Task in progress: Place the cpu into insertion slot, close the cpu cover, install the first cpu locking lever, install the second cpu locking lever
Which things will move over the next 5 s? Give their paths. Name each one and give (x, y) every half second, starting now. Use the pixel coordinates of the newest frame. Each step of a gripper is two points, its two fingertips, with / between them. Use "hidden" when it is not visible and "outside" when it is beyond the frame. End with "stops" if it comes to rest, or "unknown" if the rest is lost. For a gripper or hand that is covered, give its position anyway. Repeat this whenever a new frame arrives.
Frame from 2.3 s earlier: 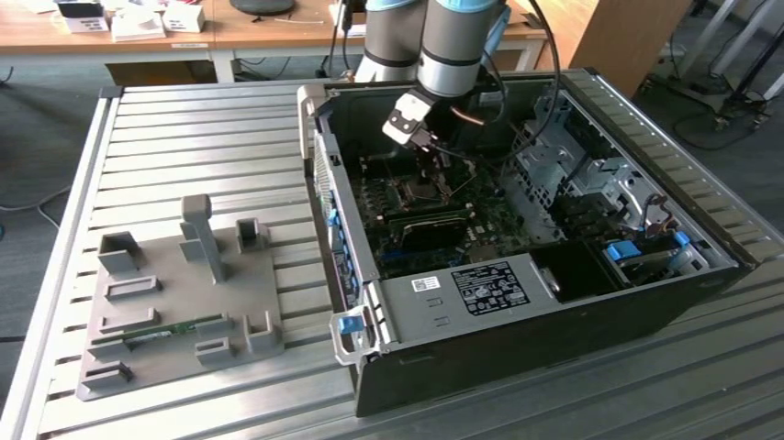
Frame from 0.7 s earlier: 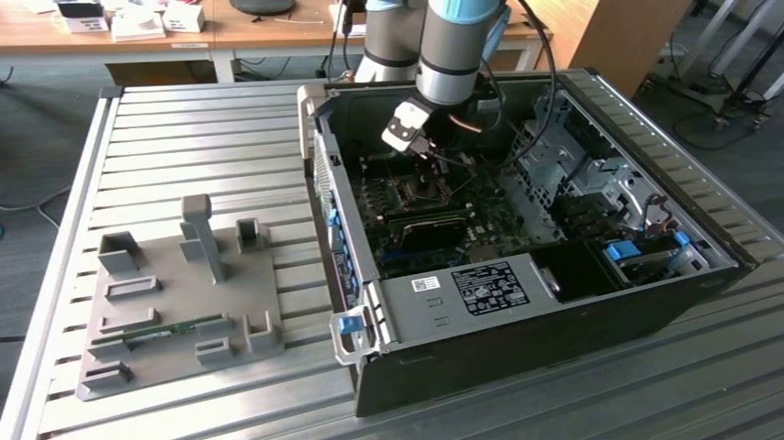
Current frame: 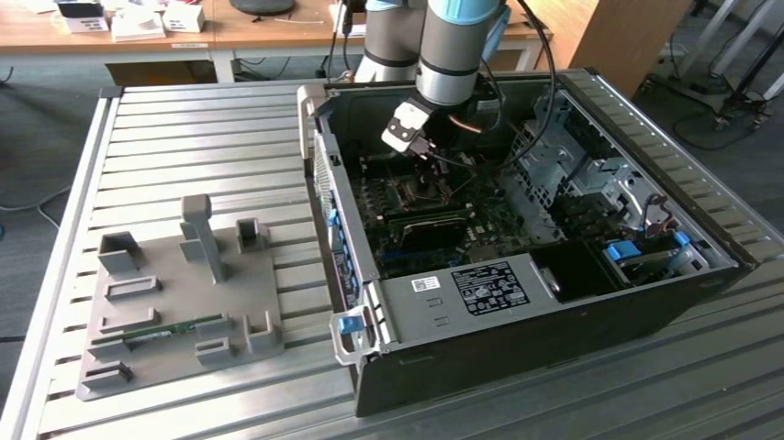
black robot gripper: (423, 186)/(429, 187) (423, 187)/(429, 188) (423, 187)/(429, 188) (423, 186)/(429, 187) (424, 177)/(430, 178) (426, 169)/(432, 171) stops

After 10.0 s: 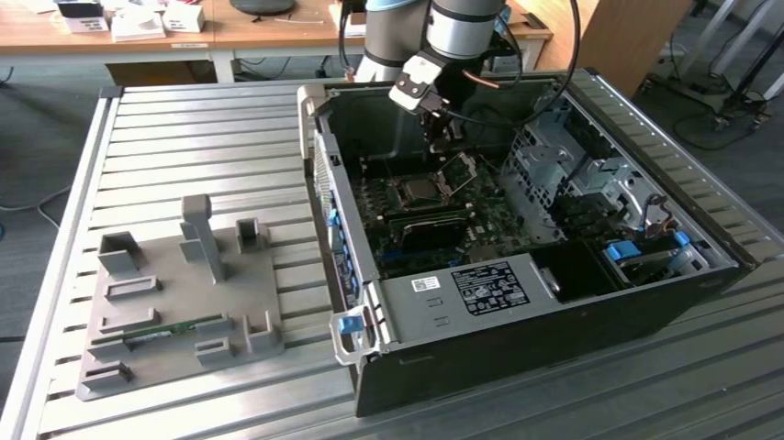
black robot gripper: (434, 152)/(440, 153) (434, 152)/(440, 153) (435, 152)/(441, 153) (439, 152)/(445, 153) (441, 150)/(447, 152) (441, 150)/(447, 152) (441, 150)/(447, 152) (442, 150)/(448, 151) (443, 149)/(450, 150) (447, 149)/(453, 150) (453, 149)/(459, 150)

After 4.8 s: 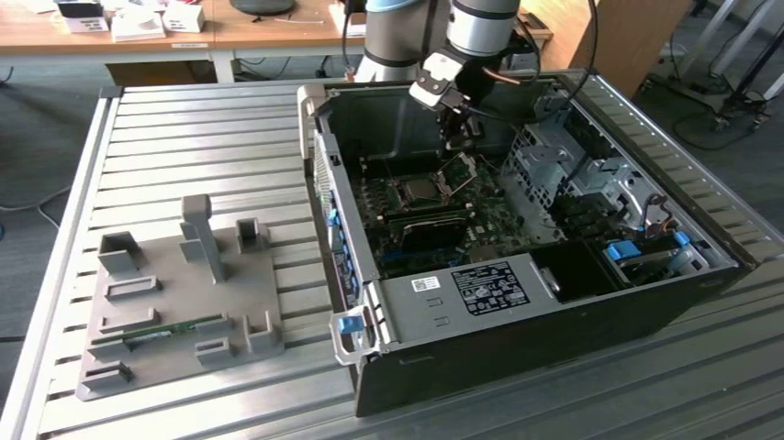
black robot gripper: (450, 149)/(456, 150) (457, 148)/(463, 149) (465, 147)/(471, 148) (472, 146)/(478, 147) (476, 145)/(482, 147) (478, 145)/(484, 147) stops

